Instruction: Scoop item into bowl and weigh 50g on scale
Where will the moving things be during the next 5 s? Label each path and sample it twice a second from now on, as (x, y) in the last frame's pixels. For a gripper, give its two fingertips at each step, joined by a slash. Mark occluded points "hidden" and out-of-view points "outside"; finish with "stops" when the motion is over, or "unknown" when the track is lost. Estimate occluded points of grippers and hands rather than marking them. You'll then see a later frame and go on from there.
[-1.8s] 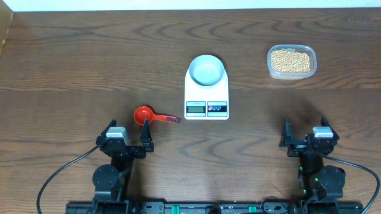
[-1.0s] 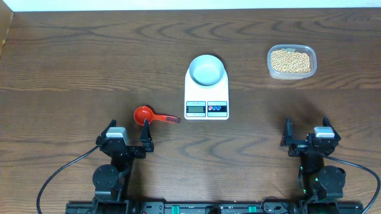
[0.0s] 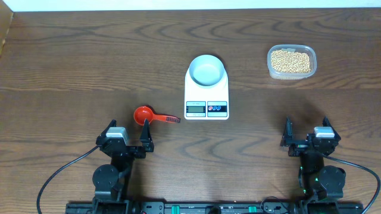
robot's left gripper: (117, 123)/(148, 125) (117, 123)/(148, 125) (117, 123)/(148, 125) (116, 123)/(146, 125) (117, 124)/(147, 125) (116, 114)/(145, 111) (111, 111)/(141, 105) (112, 107)/(141, 99) (113, 115)/(134, 100) (128, 126)/(139, 110) (137, 128)/(144, 116)

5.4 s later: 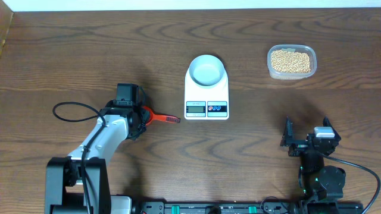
red measuring scoop: (152, 117) (152, 115) (151, 113) (148, 108) (141, 100) (139, 95) (139, 93) (139, 93) (144, 90) (161, 82) (183, 75)
robot's left gripper: (138, 124)/(143, 116) (141, 122)/(141, 121) (141, 122)/(141, 121) (137, 111)/(137, 111) (127, 104)/(128, 103) (127, 99)/(127, 98) (126, 99)/(127, 98) (126, 99)/(127, 98) (129, 99)/(130, 98) (148, 83)/(148, 82) (173, 77)/(173, 76)
robot's right gripper: (288, 119)/(323, 119) (288, 119)/(323, 119) (288, 119)/(323, 119) (288, 119)/(323, 119) (289, 118)/(324, 119) (289, 116)/(325, 115) (286, 110)/(323, 105) (281, 89)/(316, 82) (261, 97)/(289, 85) (250, 97)/(267, 77) (234, 96)/(245, 79)

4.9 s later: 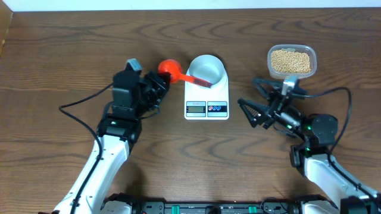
red measuring scoop: (180, 74) (192, 80) (198, 81) (200, 82) (201, 83) (201, 83) (201, 83) (201, 83) (210, 75) (232, 59) (242, 52)
robot's left gripper: (169, 76)/(170, 75) (178, 78)/(178, 77) (188, 79)/(189, 78) (191, 80)/(192, 79) (191, 80)/(191, 79) (191, 80)/(191, 79) (191, 80)/(192, 79) (190, 81)/(194, 79) (187, 84)/(199, 77) (179, 95)/(196, 85) (172, 94)/(194, 86)
robot's right gripper: (239, 100)/(252, 80) (211, 97)/(216, 84) (211, 93)/(213, 88) (212, 91)/(212, 90) (212, 90)/(212, 90) (212, 90)/(212, 90) (211, 92)/(212, 91) (212, 91)/(212, 91) (224, 81)/(224, 81) (240, 68)/(240, 68) (253, 62)/(253, 62)

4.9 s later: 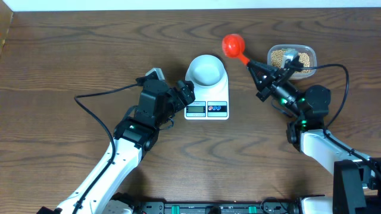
red measuring scoop: (240, 53) (251, 48) (253, 48) (256, 48) stops
robot's left gripper: (173, 95)/(193, 84) (189, 93)/(190, 93) (204, 91)/(205, 91) (215, 109)/(216, 110) stops
robot's right gripper: (250, 63)/(250, 63) (259, 58)/(259, 58) (261, 57)/(261, 57) stops

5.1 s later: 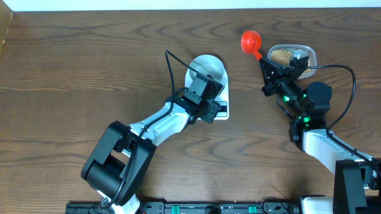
red measuring scoop: (256, 50) (256, 50) (256, 50) (258, 49) (265, 44) (272, 39) (267, 40) (264, 41) stops
robot's left gripper: (214, 106)/(214, 107) (214, 106)/(215, 107) (214, 107)/(215, 107) (214, 110)/(215, 111) (203, 105)/(203, 106) (179, 96)/(187, 99) (170, 94)/(195, 101) stops
robot's right gripper: (262, 59)/(262, 59) (262, 59)/(262, 59) (262, 59)/(262, 59) (262, 59)/(262, 59) (275, 49)/(275, 49) (277, 48)/(277, 48) (271, 50)/(271, 50) stops

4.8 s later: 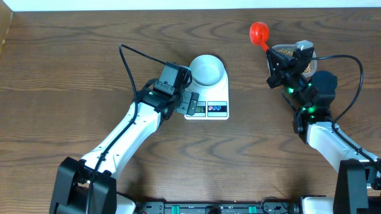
robot's left gripper: (170, 93)/(195, 100) (170, 93)/(195, 100) (171, 91)/(195, 99) (166, 102)/(188, 116) (168, 100)/(186, 122) (175, 109)/(188, 135) (176, 109)/(187, 136) (176, 109)/(187, 135) (168, 107)/(181, 132) (157, 105)/(171, 131) (158, 103)/(171, 129)

